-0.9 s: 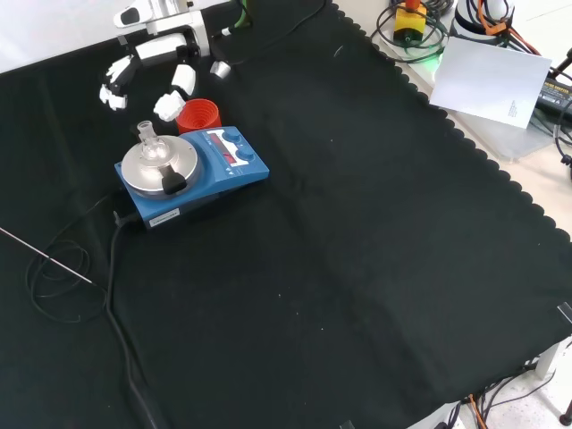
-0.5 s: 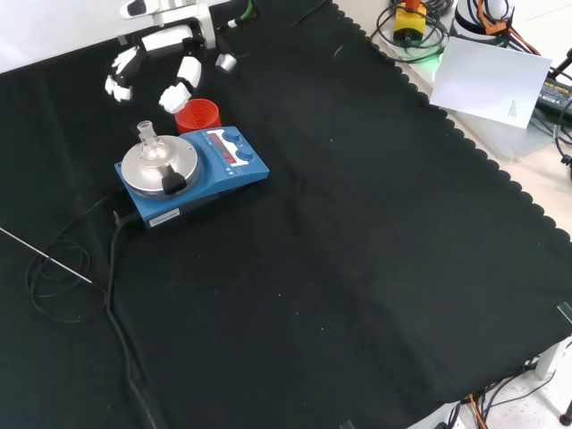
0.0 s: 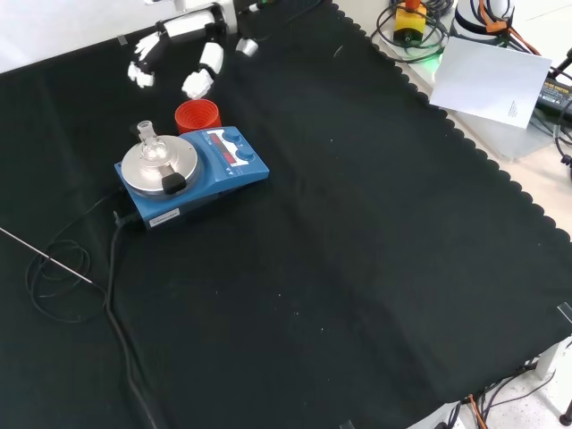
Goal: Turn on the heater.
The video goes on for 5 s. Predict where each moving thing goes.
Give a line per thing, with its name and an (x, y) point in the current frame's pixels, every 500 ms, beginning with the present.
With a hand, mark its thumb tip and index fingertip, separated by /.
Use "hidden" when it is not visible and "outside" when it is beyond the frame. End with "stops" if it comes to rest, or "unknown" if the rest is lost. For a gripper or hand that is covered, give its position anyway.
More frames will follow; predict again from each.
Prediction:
white five-fingered robot hand: (192, 91)/(145, 82) (212, 88)/(164, 84) (232, 85)/(182, 87) (251, 83)/(199, 90) (262, 85)/(211, 97) (275, 93)/(229, 113) (282, 99)/(237, 123) (285, 105)/(240, 131) (287, 111)/(243, 139) (288, 116)/(247, 145) (288, 118)/(247, 147)

